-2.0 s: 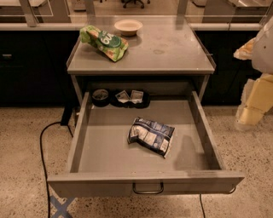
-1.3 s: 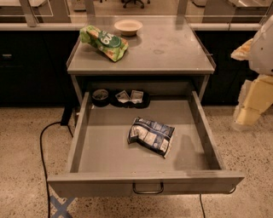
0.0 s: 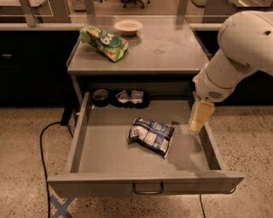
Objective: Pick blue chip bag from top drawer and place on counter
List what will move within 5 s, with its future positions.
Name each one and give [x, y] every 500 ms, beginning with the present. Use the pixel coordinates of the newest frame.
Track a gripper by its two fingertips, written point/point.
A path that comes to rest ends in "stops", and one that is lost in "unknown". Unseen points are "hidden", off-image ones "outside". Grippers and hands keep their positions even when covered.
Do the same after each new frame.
robot gripper: [193, 132]/[194, 80] [172, 129]/[173, 81] [160, 134]/[161, 89] [153, 143]/[154, 100] [155, 147]/[159, 109] [154, 143]/[159, 109] [146, 143]/[152, 106] [147, 146]/[154, 110] [146, 146]/[153, 113] [144, 146]/[152, 116] [142, 145]/[150, 119]

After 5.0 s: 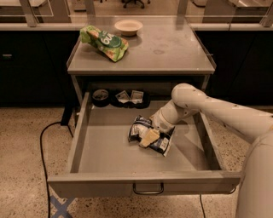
blue chip bag: [151, 135] [151, 134] [151, 132] [147, 127] [136, 111] [139, 104] [145, 82] [152, 55] [156, 43] [157, 40] [161, 46]
robot gripper: [142, 145]/[150, 119] [144, 141]/[149, 122] [145, 136]/[148, 126] [141, 131]/[144, 122] [130, 115]/[133, 106] [133, 108]/[136, 99] [140, 86]/[142, 77] [146, 60]/[148, 51] [149, 49]/[152, 40] [150, 46]/[152, 37] [155, 51]/[157, 43]

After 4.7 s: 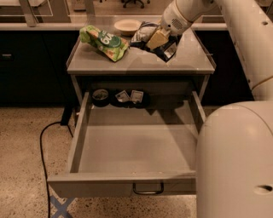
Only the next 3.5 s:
blue chip bag: [156, 40] [164, 48] [169, 46] [172, 42] [174, 46] stops
robot gripper: [149, 47]/[152, 38] [158, 54]/[160, 45] [163, 50]/[165, 43] [167, 45]/[168, 39] [170, 48]/[171, 42] [171, 52]/[173, 45] [170, 52]/[172, 44] [169, 53]/[173, 41]

